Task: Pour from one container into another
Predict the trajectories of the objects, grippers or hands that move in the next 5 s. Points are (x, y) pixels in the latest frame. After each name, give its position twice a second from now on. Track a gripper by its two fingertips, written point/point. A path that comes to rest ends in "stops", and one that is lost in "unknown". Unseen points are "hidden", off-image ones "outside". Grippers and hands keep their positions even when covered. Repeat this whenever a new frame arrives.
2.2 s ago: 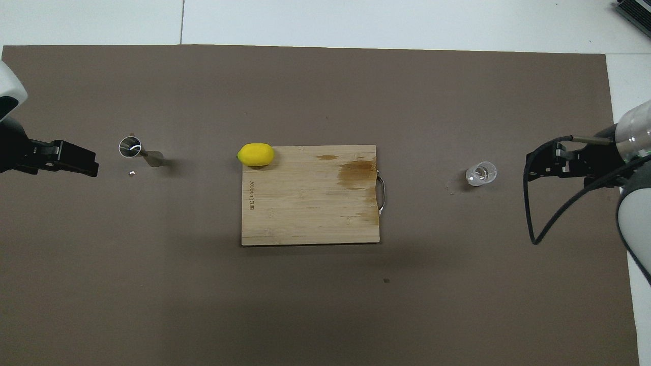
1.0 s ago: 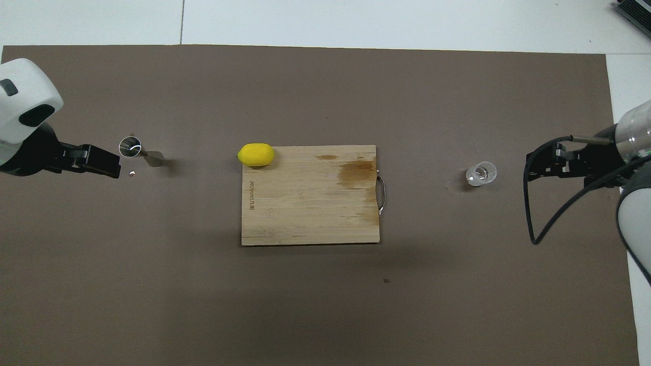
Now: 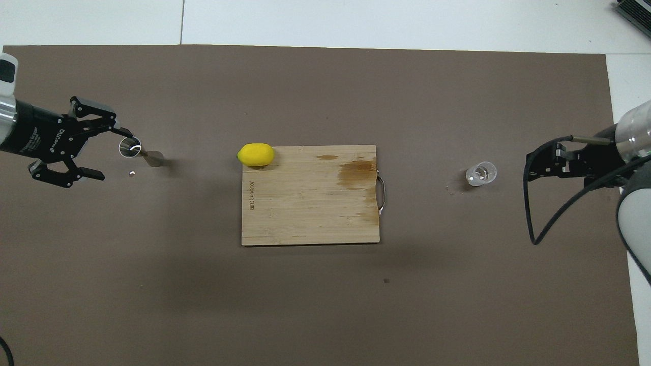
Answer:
robot's left gripper: (126, 136)/(100, 174) (109, 104)/(114, 150) (85, 121)/(103, 157) (101, 140)/(119, 168) (110, 143)/(128, 172) (118, 142)/(135, 169) (123, 138)/(139, 162) (124, 138)/(138, 159) (124, 138)/(137, 157) stops

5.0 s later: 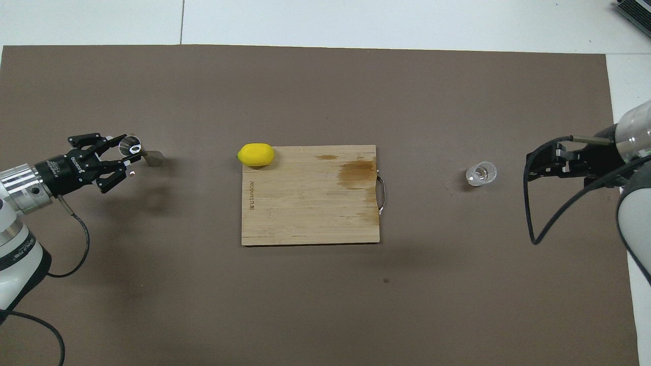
metal jigger: (140, 151) (147, 143) (182, 127) (264, 126) (337, 156) (346, 154) (348, 154) (348, 156) (349, 159) stops
robot's left gripper: (125, 137)/(137, 153) (127, 133)/(139, 148) (164, 108)/(173, 127) (261, 106)/(271, 125) (330, 141)/(342, 159) (341, 140)/(353, 158) (342, 138)/(354, 156) (343, 141)/(355, 158) (345, 144)/(356, 161) (333, 135)/(354, 167) (316, 110)/(335, 150)
robot's right gripper: (584, 184)/(529, 175) (584, 184)/(529, 175) (584, 184)/(529, 175) (584, 184)/(529, 175) (584, 184)/(529, 175) (584, 184)/(529, 175) (587, 182)/(533, 172) (581, 174)/(531, 158) (571, 166)/(537, 135) (522, 162)/(503, 127) (513, 170)/(498, 137)

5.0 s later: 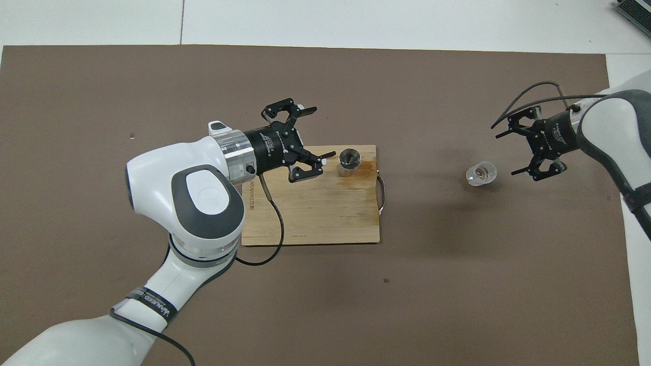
clear shot glass: (481, 174) (481, 174) (481, 174) (481, 174) (480, 172) (475, 163) (424, 147) (401, 142) (378, 151) (366, 152) (367, 151)
robot's left gripper: (314, 109)/(333, 149) (252, 86)/(262, 132) (202, 103)/(189, 145) (147, 115)/(116, 146) (125, 153)/(77, 162) (96, 170)/(39, 174) (85, 171)/(29, 176) (74, 175)/(15, 179) (75, 175)/(16, 179) (75, 172)/(16, 175) (75, 179)/(18, 181)
robot's right gripper: (512, 171)/(498, 138) (506, 182)/(493, 152) (494, 188)/(482, 158) (481, 193)/(471, 163) (475, 186)/(469, 169) (469, 176)/(464, 158) (418, 162)/(415, 142) (399, 156)/(395, 135) (381, 164)/(376, 144) (376, 161)/(368, 141) (382, 155)/(371, 136)

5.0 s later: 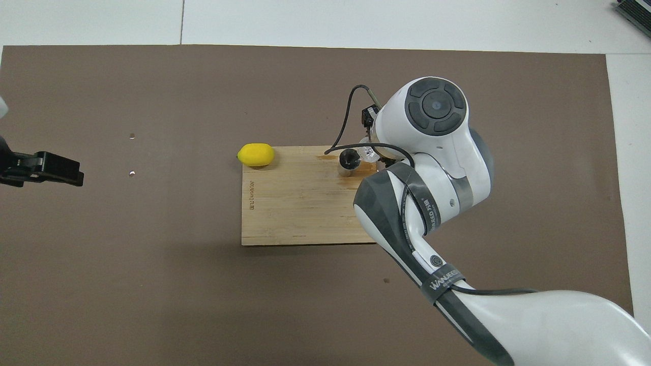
clear shot glass: (367, 151) (365, 149) hidden hidden hidden hidden hidden hidden (384, 142) (433, 140) (461, 153)
robot's right gripper: (381, 156)/(371, 137) (379, 152)/(367, 134) (377, 152)/(365, 134) (380, 149)/(366, 133) (381, 149)/(366, 133) (378, 152)/(363, 136) (379, 152)/(364, 136) (373, 154)/(361, 136) (389, 150)/(383, 130) (428, 155)/(427, 135) (452, 165)/(451, 147)

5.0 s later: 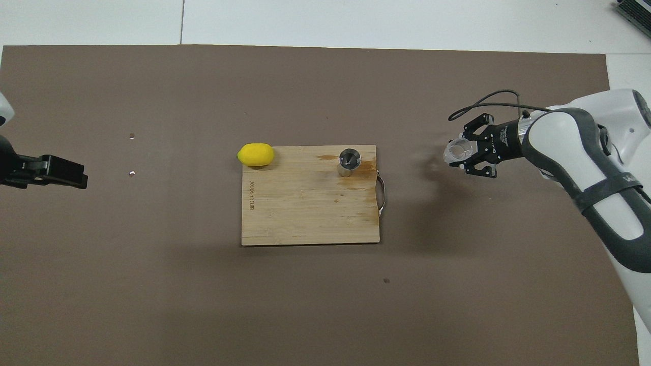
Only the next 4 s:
clear shot glass: (461, 151) (463, 165) (460, 171) stops
robot's right gripper: (451, 164)/(450, 145) (453, 178)/(451, 160) (455, 187)/(453, 159) (474, 181)/(470, 145) (481, 188)/(459, 157) (486, 176)/(448, 163) (529, 164)/(481, 153) (565, 157)/(511, 149) (570, 169)/(514, 165)

